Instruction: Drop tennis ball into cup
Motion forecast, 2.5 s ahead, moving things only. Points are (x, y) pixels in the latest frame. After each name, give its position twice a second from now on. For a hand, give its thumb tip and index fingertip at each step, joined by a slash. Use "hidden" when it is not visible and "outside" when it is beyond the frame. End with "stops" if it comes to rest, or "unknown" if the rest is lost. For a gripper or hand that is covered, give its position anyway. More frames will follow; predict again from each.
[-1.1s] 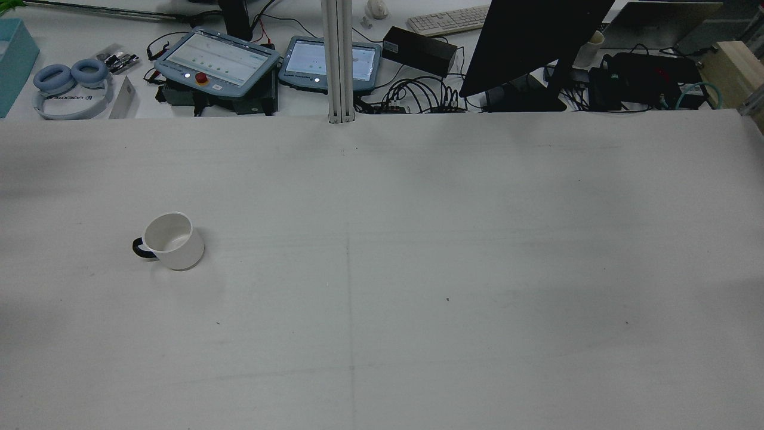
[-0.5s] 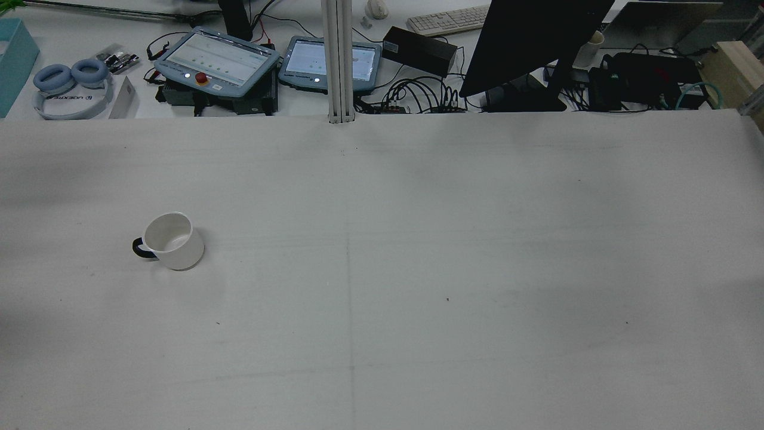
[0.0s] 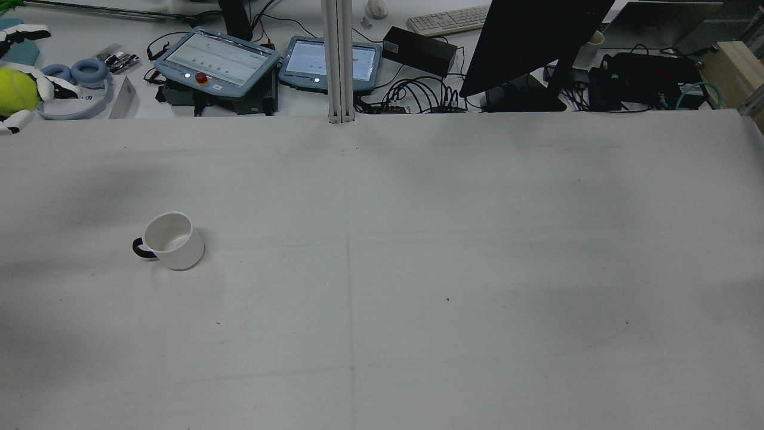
yellow tennis ball: (12, 92) (136, 177) (156, 208) (174, 236) stops
five-fingered robot hand: (31, 112)/(79, 92) (149, 197)/(165, 185) (156, 197)/(175, 183) (155, 190)/(178, 176) (110, 143)/(136, 136) outside

